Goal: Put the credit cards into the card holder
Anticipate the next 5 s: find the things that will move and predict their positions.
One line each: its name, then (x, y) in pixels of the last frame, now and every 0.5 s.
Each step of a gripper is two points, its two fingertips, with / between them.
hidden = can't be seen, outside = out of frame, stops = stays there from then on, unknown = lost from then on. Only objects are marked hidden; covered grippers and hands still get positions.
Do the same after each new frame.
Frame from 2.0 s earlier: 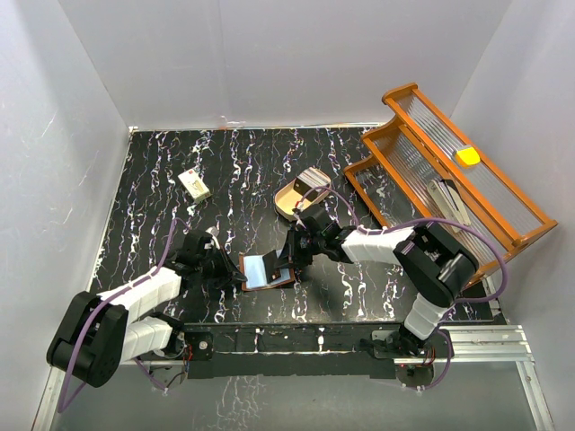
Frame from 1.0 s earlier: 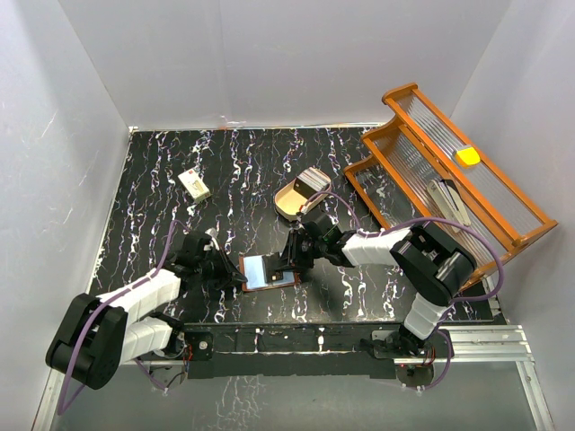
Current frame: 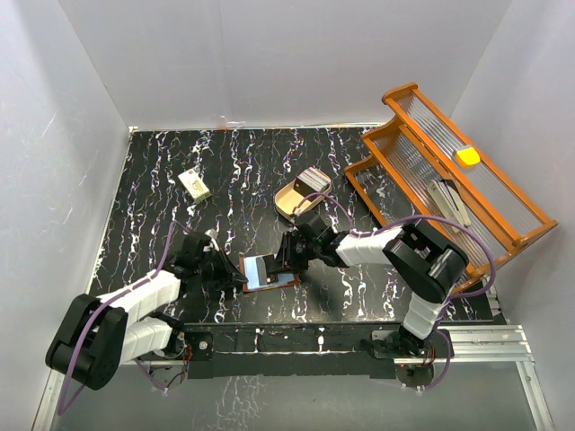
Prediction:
black credit card: (267, 270) (266, 270) (265, 270) (261, 270) (260, 270) (256, 271) stops
robot's right gripper: (270, 270)/(274, 271) (272, 268)/(278, 269) (268, 269)/(275, 270) (265, 269)/(270, 269) (267, 270)/(271, 270) (264, 272)/(267, 272) (260, 271)/(264, 271) (274, 267)/(280, 266) (282, 265)/(287, 265) (281, 249)/(290, 247) (286, 200)/(302, 193)

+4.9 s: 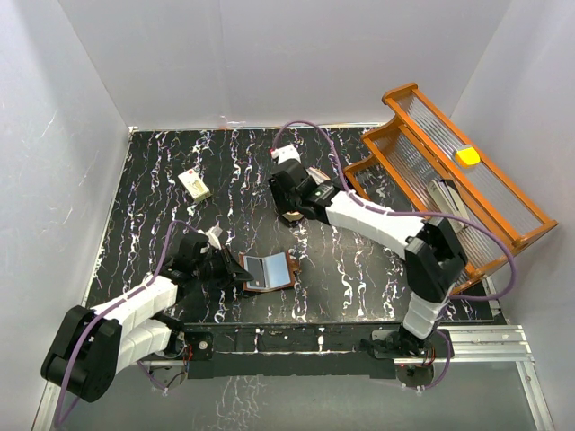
black credit card: hidden hidden hidden hidden hidden hidden hidden hidden hidden (296, 203) (280, 229)
robot's left gripper: (251, 278)/(252, 277) (252, 278)/(253, 277) (251, 279)/(252, 279) (251, 279)/(252, 278) (251, 279)/(253, 278) (251, 279)/(253, 278) (251, 279)/(253, 278) (251, 279)/(253, 278) (252, 279)/(253, 278) (243, 273)/(253, 267) (237, 259)/(253, 248)
robot's right gripper: (282, 203)/(297, 197) (305, 189)/(323, 179) (304, 186)/(321, 174) (305, 189)/(322, 176) (308, 184)/(322, 173) (310, 182)/(319, 175) (312, 181)/(316, 177) (309, 181)/(311, 180) (304, 180)/(306, 179) (298, 203)/(300, 202) (284, 231)/(285, 231)

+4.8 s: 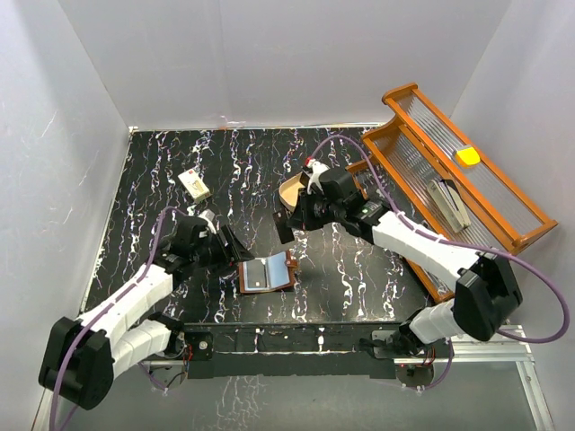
black credit card: (283, 226) (275, 235) (269, 243) (266, 251) (260, 265) (257, 276) (259, 282) stops
robot's left gripper: (237, 266)/(253, 256) (246, 247)/(257, 237) (257, 242)/(261, 235) (258, 241)/(259, 241) (249, 259)/(250, 258) (247, 266)/(247, 265) (252, 268)/(252, 268) (256, 269)/(257, 269) (253, 277)/(253, 276) (257, 265)/(257, 264) (258, 269)/(259, 269)
robot's right gripper: (288, 223)/(289, 222) (280, 239)/(281, 239) (275, 240)/(276, 240) (273, 246)/(276, 247) (278, 244)/(287, 244) (266, 258)/(275, 256) (274, 265)/(281, 263) (280, 262)/(287, 260) (285, 265)/(292, 263) stops

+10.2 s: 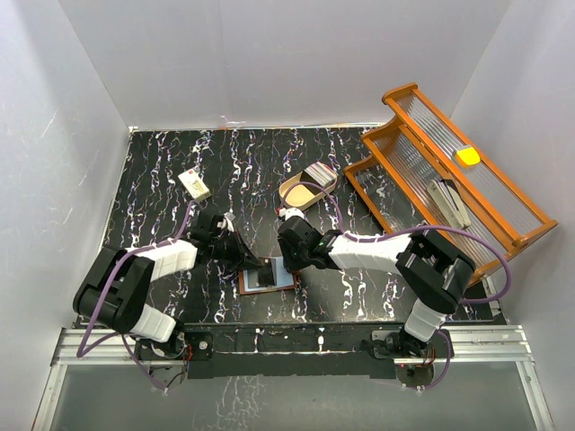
black credit card: (265, 272) (266, 273) (267, 275) (268, 276) (271, 277) (276, 277) (278, 277) stops
robot's left gripper: (260, 265)/(261, 264) (263, 265)/(264, 265) (254, 266)/(262, 259) (256, 268)/(265, 261) (263, 271)/(271, 264) (268, 273)/(276, 266) (264, 268)/(274, 260) (248, 270)/(258, 265) (242, 275)/(252, 271) stops
robot's right gripper: (285, 265)/(291, 263) (283, 264)/(290, 263) (282, 265)/(291, 263) (287, 272)/(294, 271) (286, 272)/(293, 271) (286, 270)/(292, 269) (287, 265)/(297, 263) (278, 268)/(290, 267) (278, 274)/(290, 273) stops

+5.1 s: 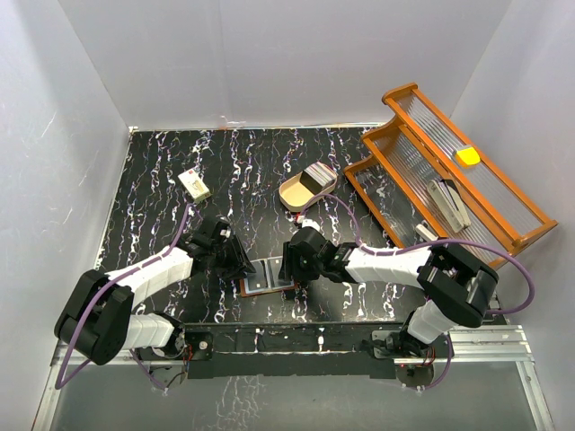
black credit card: (280, 273) (280, 273) (280, 273) (279, 273) (277, 272) (274, 270) (272, 269) (268, 270) hidden hidden hidden
robot's left gripper: (245, 275)/(254, 270) (258, 267)/(259, 266) (266, 273)/(267, 272) (267, 272)/(267, 272) (266, 273)/(267, 272) (266, 273)/(267, 272) (265, 273)/(265, 272) (260, 269)/(261, 268) (236, 270)/(242, 266) (229, 280)/(236, 277) (238, 279)/(243, 276)
robot's right gripper: (280, 275)/(294, 274) (280, 275)/(293, 274) (278, 275)/(291, 274) (279, 274)/(290, 275) (275, 272)/(286, 272) (270, 272)/(280, 271) (264, 272)/(275, 270) (264, 272)/(275, 270) (265, 273)/(276, 271) (263, 271)/(273, 270) (256, 272)/(267, 270)

